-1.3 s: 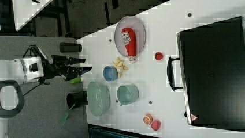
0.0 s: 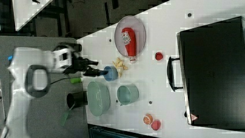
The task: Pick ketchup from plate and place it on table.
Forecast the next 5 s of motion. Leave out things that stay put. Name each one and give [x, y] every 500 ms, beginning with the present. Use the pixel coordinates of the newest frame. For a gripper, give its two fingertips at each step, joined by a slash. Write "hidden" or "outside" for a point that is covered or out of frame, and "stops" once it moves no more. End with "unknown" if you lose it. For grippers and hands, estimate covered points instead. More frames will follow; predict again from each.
red ketchup bottle: [129, 43] [129, 43] [129, 43] [129, 43] [129, 42] [127, 40] [124, 43] [118, 51] [112, 59] [119, 66] [133, 73]
black two-finger gripper: [98, 63]/[108, 72] [117, 58]/[122, 61] [127, 48]/[130, 48] [133, 47]/[136, 47] [135, 45]/[138, 45] [133, 43]/[136, 42] [130, 45]/[133, 45] [124, 55]/[126, 56] [118, 65]/[119, 66] [123, 72]/[124, 74] [135, 78]/[134, 81]

